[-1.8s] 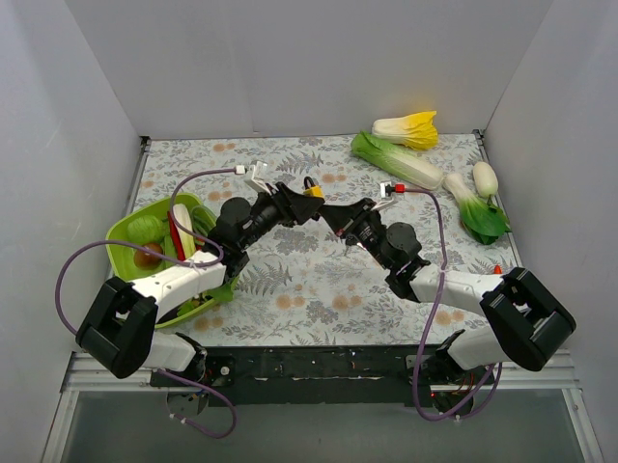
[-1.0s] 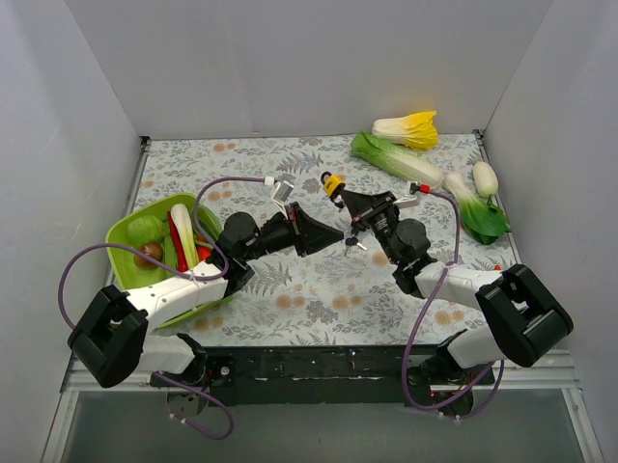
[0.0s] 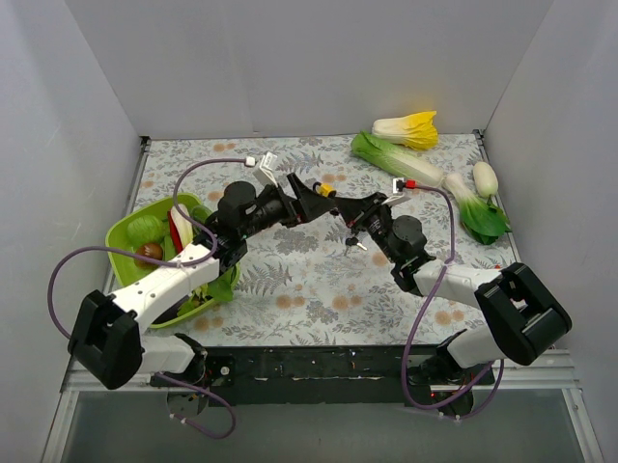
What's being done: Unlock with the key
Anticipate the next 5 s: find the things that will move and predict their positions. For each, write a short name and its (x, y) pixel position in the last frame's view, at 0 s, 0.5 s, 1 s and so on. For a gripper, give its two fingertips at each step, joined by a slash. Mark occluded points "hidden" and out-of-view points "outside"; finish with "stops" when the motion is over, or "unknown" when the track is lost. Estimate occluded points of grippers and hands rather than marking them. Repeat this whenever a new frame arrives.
yellow padlock: (324, 190) (323, 195) (322, 198) (318, 201) (317, 201) (314, 207) (313, 211) (312, 210) (310, 211) stops
black-headed keys on a ring: (336, 209) (335, 212) (334, 213) (332, 214) (332, 214) (331, 220) (330, 225) (327, 225) (326, 224) (325, 221) (324, 218)
robot's right gripper: (335, 197)/(335, 197) (334, 202)/(334, 202) (333, 204)/(333, 204) (332, 204)/(332, 204) (332, 204)/(332, 204) (330, 210)/(330, 210) (327, 220)/(332, 218) (324, 222)/(329, 219) (323, 219)/(324, 218) (326, 216)/(326, 216) (322, 212)/(322, 212)

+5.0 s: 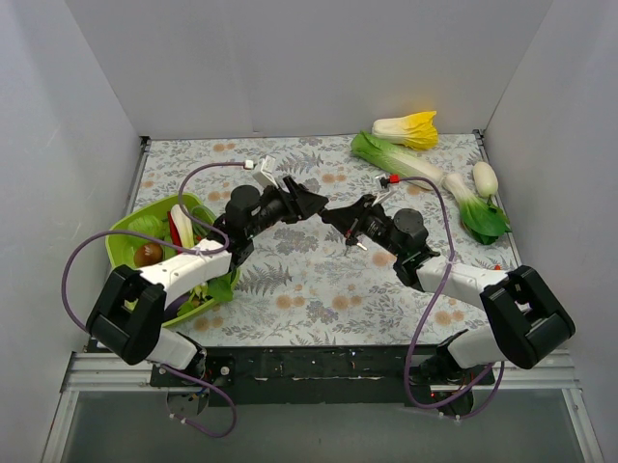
yellow padlock: (307, 208) (310, 212) (311, 218) (312, 221) (310, 221) (312, 219) (316, 218) (333, 216) (337, 229) stops
black-headed keys on a ring: (324, 218) (326, 224) (323, 229) (325, 231) (325, 231) (328, 230) (332, 230) (348, 235) (352, 246) stops
robot's left gripper: (316, 201)/(327, 199) (315, 209)/(327, 204) (313, 217)/(325, 209) (316, 221)/(326, 212) (316, 223)/(326, 213) (316, 223)/(326, 213) (311, 222)/(328, 206) (297, 212)/(314, 211) (310, 219)/(316, 222) (325, 229)/(329, 230) (328, 223)/(332, 223)
robot's right gripper: (322, 212)/(322, 212) (325, 219)/(325, 219) (330, 247)/(341, 238) (320, 237)/(331, 226) (313, 225)/(323, 216) (311, 220)/(317, 215) (312, 220)/(317, 215) (332, 220)/(337, 216) (337, 230)/(340, 226) stops

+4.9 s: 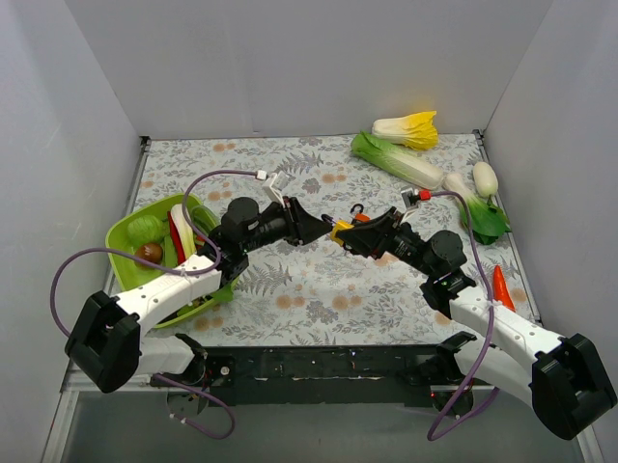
yellow padlock: (338, 230) (340, 228) (342, 231) (345, 237) (345, 240) (344, 244) (343, 248) (339, 258) (337, 278) (336, 288) (334, 282)
black-headed keys on a ring: (352, 246) (353, 246) (354, 249) (354, 254) (354, 258) (354, 261) (354, 265) (351, 275) (351, 292) (349, 301) (346, 295)
robot's left gripper: (327, 224)/(331, 224) (327, 218)/(334, 219) (310, 226)/(325, 229) (330, 225)/(343, 219) (341, 220)/(346, 215) (342, 221)/(344, 220) (340, 228)/(342, 228) (337, 236)/(338, 236) (330, 264)/(332, 264) (326, 276)/(328, 276) (320, 278)/(322, 278)
robot's right gripper: (337, 231)/(340, 228) (338, 230)/(341, 227) (340, 230)/(344, 226) (342, 239)/(346, 235) (342, 242)/(346, 238) (343, 244)/(346, 241) (343, 248)/(345, 245) (342, 255)/(344, 253) (339, 280)/(343, 278) (337, 289)/(341, 288) (339, 286)/(348, 287)

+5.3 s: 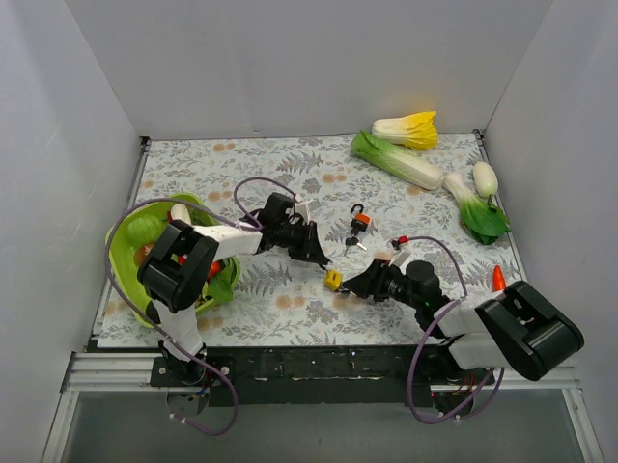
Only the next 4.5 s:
yellow padlock: (332, 278) (337, 262) (337, 259) (337, 260) hidden hidden hidden hidden (335, 216) (335, 216)
black-headed keys on a ring: (345, 290) (346, 277) (348, 276) (347, 276) (348, 277) (341, 269) (335, 252) (334, 235) stops
robot's left gripper: (325, 262)/(326, 262) (326, 244)/(336, 246) (295, 229)/(320, 233) (249, 206)/(279, 207) (242, 206)/(272, 204) (241, 206)/(271, 204) (241, 206)/(271, 204) (240, 205)/(270, 203) (239, 205)/(269, 202) (213, 191)/(243, 185)
robot's right gripper: (343, 283)/(353, 283) (355, 276)/(370, 272) (349, 257)/(365, 249) (330, 251)/(345, 242) (324, 266)/(338, 255) (327, 262)/(338, 254) (311, 230)/(324, 226) (328, 216)/(341, 215) (320, 211)/(346, 208) (359, 199)/(386, 198)

